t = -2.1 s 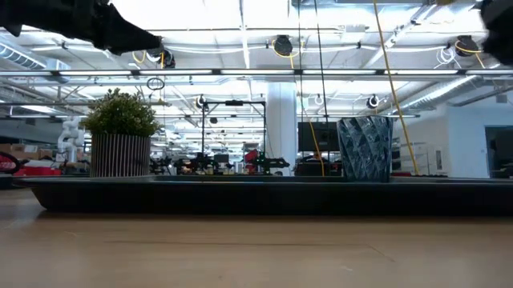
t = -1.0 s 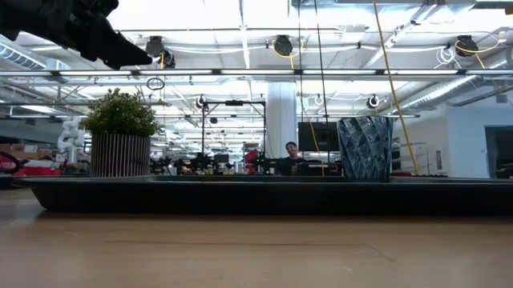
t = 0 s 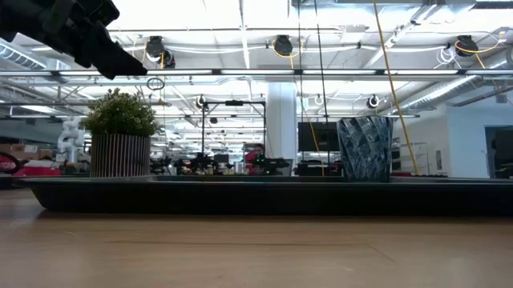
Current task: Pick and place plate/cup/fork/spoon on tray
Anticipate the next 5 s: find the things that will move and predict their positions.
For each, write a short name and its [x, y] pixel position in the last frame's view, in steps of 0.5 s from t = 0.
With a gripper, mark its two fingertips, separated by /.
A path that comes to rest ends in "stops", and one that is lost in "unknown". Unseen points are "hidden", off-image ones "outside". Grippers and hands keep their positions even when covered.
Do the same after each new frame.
metal spoon: hidden hidden [257, 93] [199, 115] [207, 154] [212, 178] stops
robot's left gripper: [148, 71]/[142, 66] [148, 70]/[143, 64] [150, 67]/[145, 62] [151, 68]/[147, 63] [151, 69]/[147, 64] [151, 69]/[147, 64] [152, 66]/[148, 61] [162, 39]/[160, 34] [163, 40]/[164, 35] [162, 50]/[162, 46] [162, 50]/[162, 46]
robot's right gripper: outside [417, 82]/[417, 82] [250, 80]/[250, 80] [190, 88]/[193, 93] [184, 52]/[198, 83] outside/[273, 6] [364, 67]/[380, 70] [372, 122]/[386, 123] [392, 165]/[403, 165] [400, 186]/[407, 184] [380, 143]/[381, 143]

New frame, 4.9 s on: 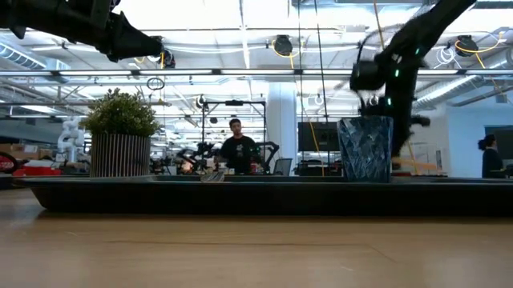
metal spoon: [212, 178] [212, 178] [212, 178] [212, 178] [214, 178] [231, 178] stops
fork with wooden handle: [405, 162] [323, 118] [248, 93] [203, 122] [186, 158] hidden hidden hidden hidden hidden hidden
robot's left gripper: [162, 50]/[162, 46] [162, 50]/[162, 46] [162, 50]/[162, 46] [161, 53]/[162, 49] [161, 53]/[161, 49] [161, 54]/[161, 49] [161, 54]/[157, 48] [144, 37]/[134, 26] [103, 67]/[88, 51] [15, 105]/outside outside
robot's right gripper: [391, 161]/[391, 161] [325, 60]/[326, 60] [233, 68]/[233, 69] [194, 102]/[194, 103] [185, 86]/[192, 100] [194, 38]/[201, 64] [244, 35]/[251, 51] [241, 40]/[246, 60] outside/[241, 6] outside outside

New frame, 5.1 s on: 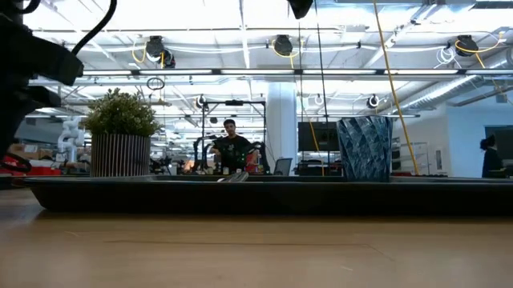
orange plate: hidden hidden [6, 174] [6, 174] [16, 174] [39, 74] [107, 43] [151, 57] [227, 101] [302, 146] [321, 160]
black tray: [274, 195] [274, 195] [274, 195] [274, 195] [290, 194] stops
robot's left gripper: outside outside outside outside outside outside [115, 94]/[115, 94] [177, 83]/[176, 82] [231, 116]/[231, 116] [261, 119]/[263, 116] [248, 122]/[249, 119]
robot's right gripper: outside outside outside outside outside/[258, 1] outside/[258, 1] outside outside outside outside/[307, 0] outside/[311, 3]

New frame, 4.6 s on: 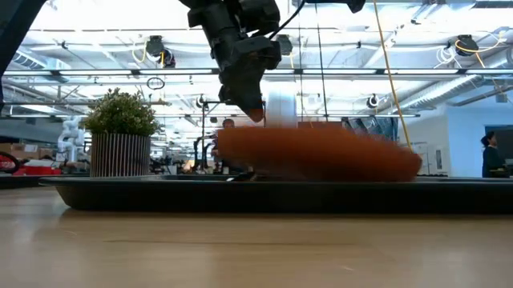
orange plate: [317, 154] [321, 161] [325, 169] [328, 173] stops
robot's left gripper: [259, 119]/[261, 117] [242, 122]/[243, 120] [179, 138]/[177, 136] [180, 132]/[178, 130] [215, 105]/[214, 104] [255, 86]/[258, 83] [236, 73]/[238, 71] [182, 83]/[182, 84] [175, 136]/[175, 140] [196, 153]/[199, 154] [187, 165]/[193, 167]
robot's right gripper: outside/[307, 1] outside/[312, 5] outside/[317, 11] [317, 10]/[320, 23] [313, 48]/[325, 52] [331, 33]/[341, 34] [335, 52]/[343, 59] [333, 43]/[341, 48] [337, 50]/[346, 51] [356, 44]/[367, 44] [366, 36]/[376, 37]

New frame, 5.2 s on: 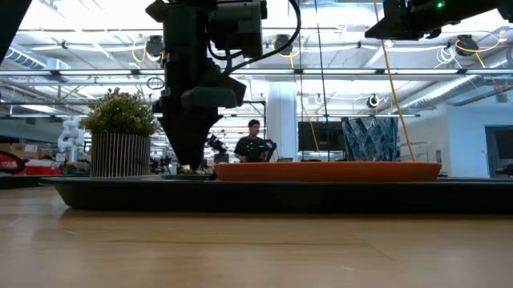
fork with wooden handle: hidden hidden hidden hidden hidden hidden hidden hidden [239, 78] hidden [275, 2]
orange plate: [328, 173] [328, 173] [328, 173] [328, 173] [328, 173] [328, 173] [313, 173] [308, 173] stops
black tray: [290, 194] [290, 194] [290, 194] [290, 194] [290, 194] [290, 194] [281, 195] [277, 195] stops
robot's left gripper: [186, 164]/[195, 167] [180, 176]/[187, 183] [183, 179]/[184, 179] [176, 175]/[176, 175] [178, 166]/[185, 169] [174, 179]/[185, 183] [176, 187]/[179, 189] [185, 166]/[189, 166] [251, 81]/[254, 77] outside outside
robot's right gripper: [366, 36]/[376, 38] [366, 39]/[376, 41] [366, 39]/[376, 41] [366, 39]/[376, 41] [366, 41]/[376, 42] [366, 41]/[376, 42] [366, 41]/[376, 42] [366, 41]/[376, 42] [363, 42]/[371, 44] [334, 4]/[332, 15] outside

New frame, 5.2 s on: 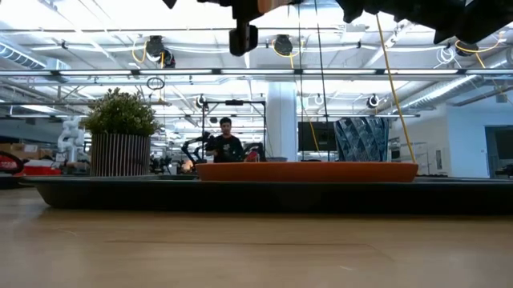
fork with wooden handle: [275, 2] [261, 0] [250, 1] [262, 11] [259, 18] [256, 19] [242, 30] [201, 61] [164, 105] [144, 146] [144, 150]
robot's left gripper: outside outside [286, 9]/outside [251, 38]/[251, 28] [245, 44]/[246, 40] [239, 46]/[240, 45] [218, 60]/[219, 59] [159, 82]/[161, 80] [146, 128]/[149, 123] [137, 144]/[142, 137] [114, 168]/[120, 162]
robot's right gripper: outside outside outside [313, 14]/[313, 14] [313, 19]/[313, 19] [314, 21]/[314, 21] [313, 23]/[312, 26] [325, 25]/[326, 31] [331, 13]/[333, 19] stops

